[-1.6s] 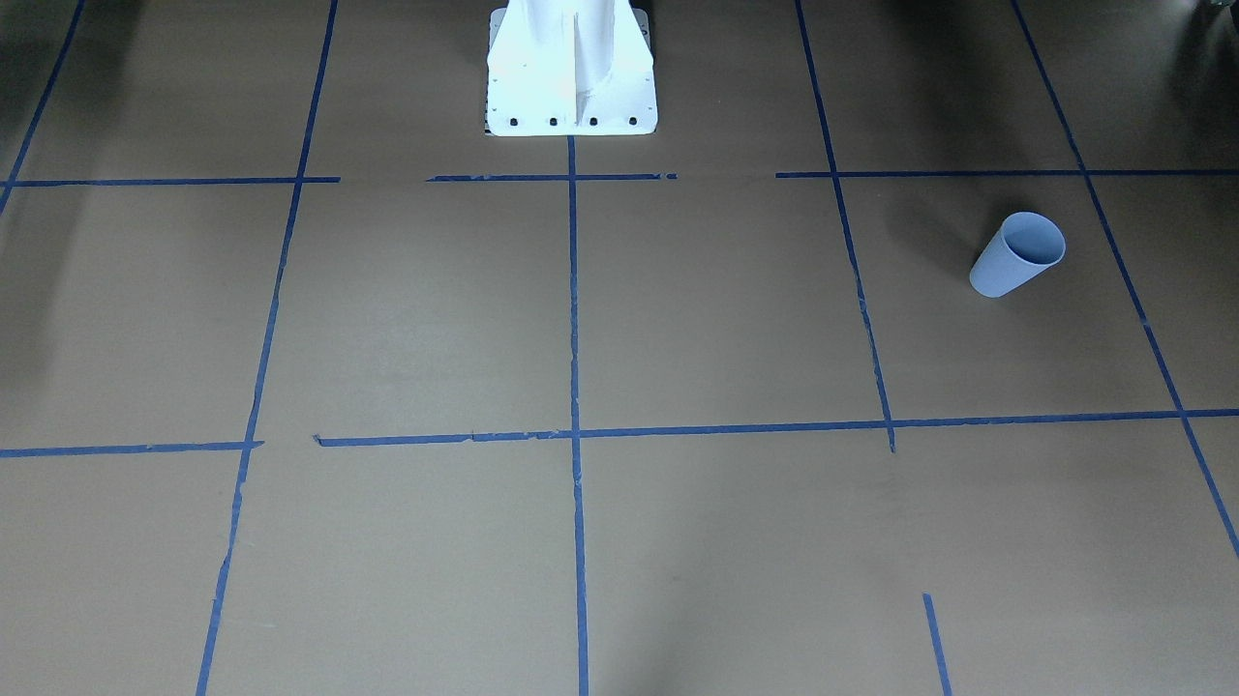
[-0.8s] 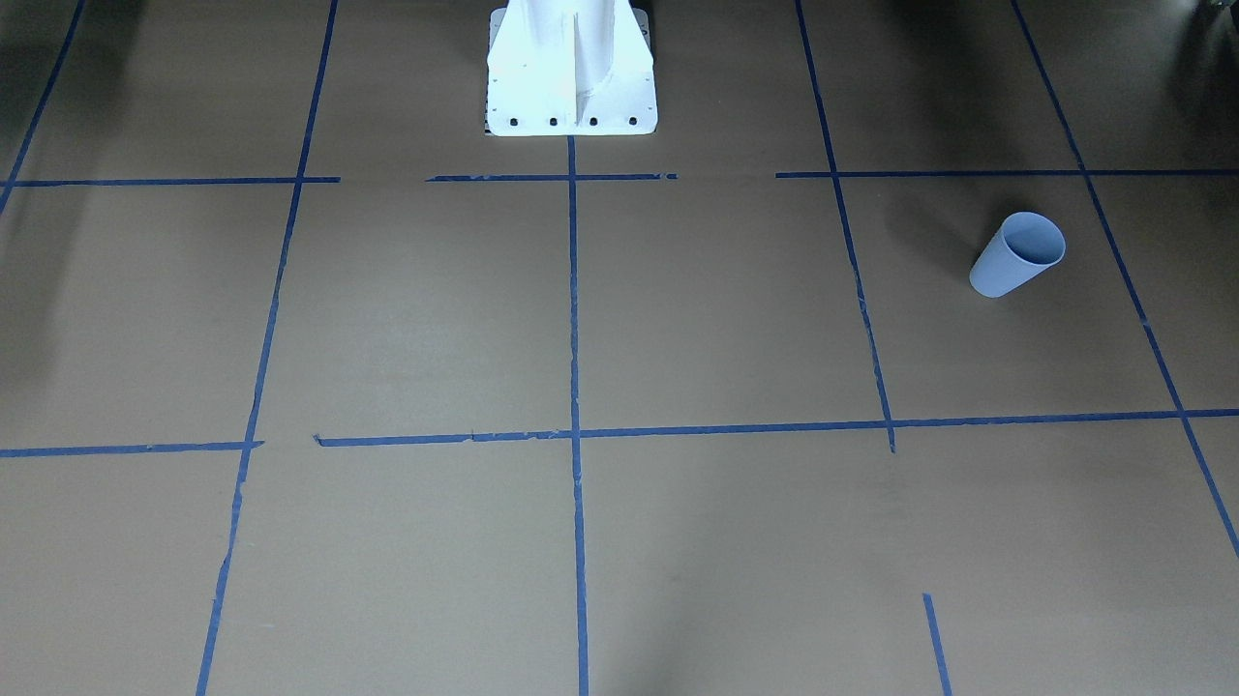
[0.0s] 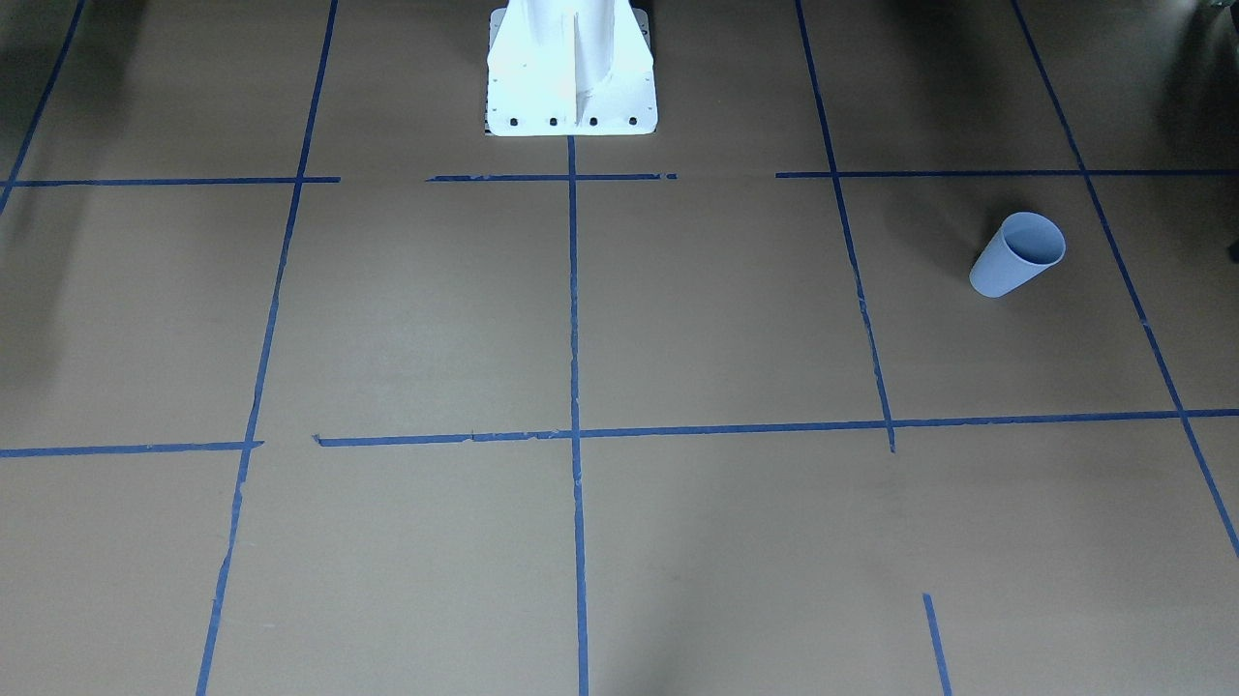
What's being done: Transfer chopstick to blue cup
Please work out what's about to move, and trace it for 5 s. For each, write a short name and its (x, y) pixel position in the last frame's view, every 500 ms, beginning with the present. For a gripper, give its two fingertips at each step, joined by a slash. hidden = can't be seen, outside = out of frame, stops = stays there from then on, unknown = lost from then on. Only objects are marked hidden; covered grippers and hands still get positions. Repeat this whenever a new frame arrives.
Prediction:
blue cup: (1016, 253) (1016, 253) (1016, 253) (1016, 253) (1016, 253) (1011, 255) (961, 281) (785, 293) (650, 289) (572, 283) (569, 282)
right gripper: outside outside (1036, 247)/(1094, 259) (1032, 247)/(1081, 259) (1025, 247)/(1057, 259) (1022, 252)/(1041, 261) (978, 280)/(991, 288) (796, 289)/(808, 298) (653, 280)/(664, 290) (571, 273)/(581, 285) (562, 273)/(576, 283)

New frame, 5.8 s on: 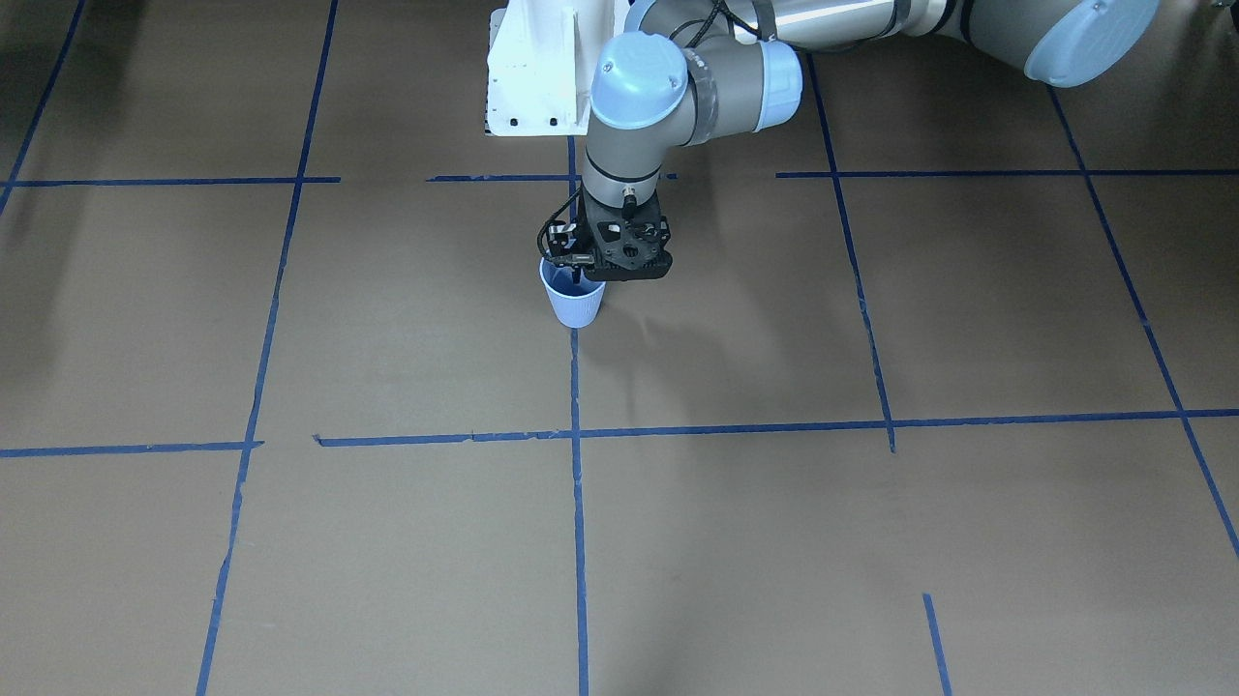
right gripper: (558, 273)/(577, 282) (730, 255)/(741, 271) (889, 238)/(892, 261) outside outside outside outside outside outside outside outside

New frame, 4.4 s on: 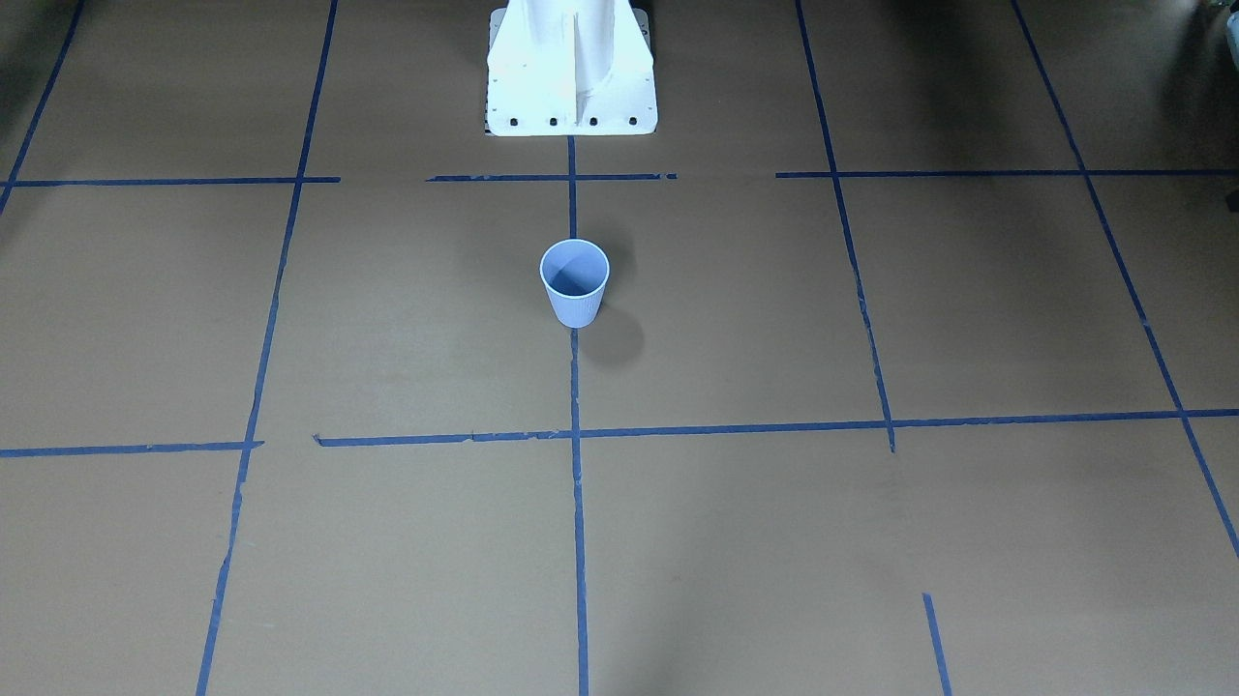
pink chopstick: hidden hidden hidden hidden hidden hidden hidden (109, 315) (274, 277) (438, 238) (533, 228)
left gripper: outside outside outside outside outside outside outside outside outside (432, 259)/(447, 257) (517, 248)/(533, 246)

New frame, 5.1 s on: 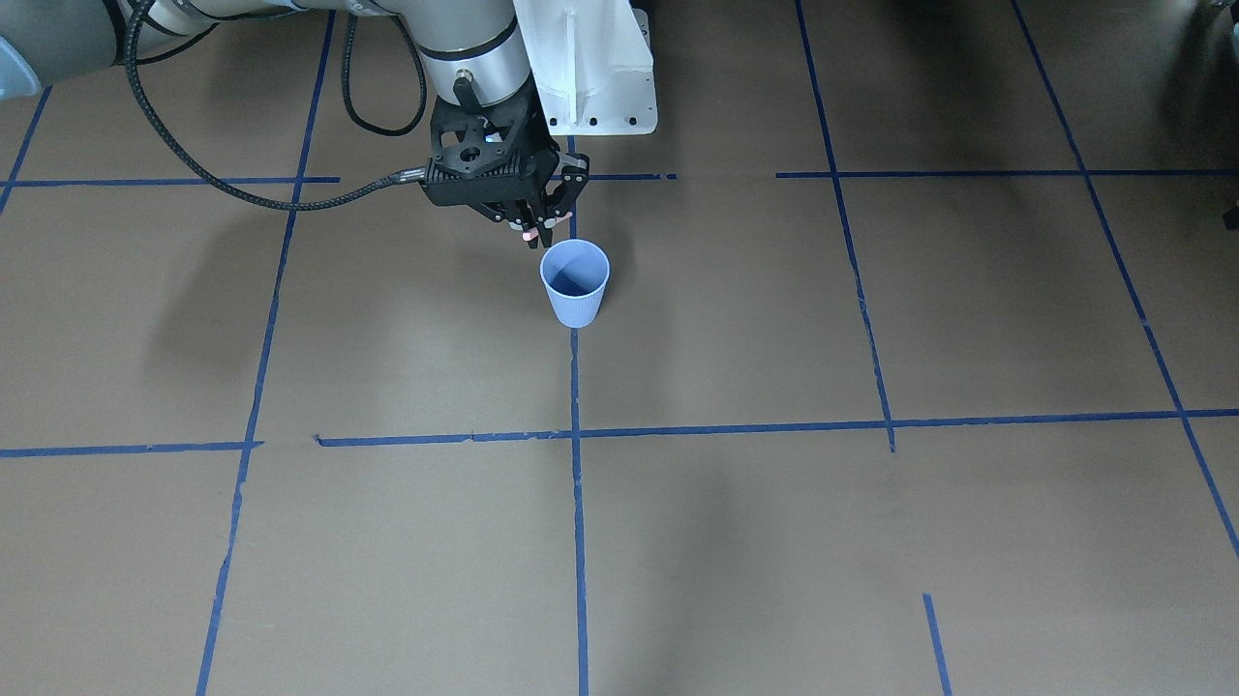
pink chopstick: (548, 226) (546, 244) (544, 261) (551, 273) (560, 282) stops
left gripper: (532, 246)/(548, 244) (529, 262)/(543, 261) (525, 279)/(539, 279) (530, 290)/(546, 290) (536, 300)/(556, 300) (515, 314)/(534, 308) (477, 330)/(492, 315) (359, 347)/(370, 324) (196, 358)/(205, 333) outside outside

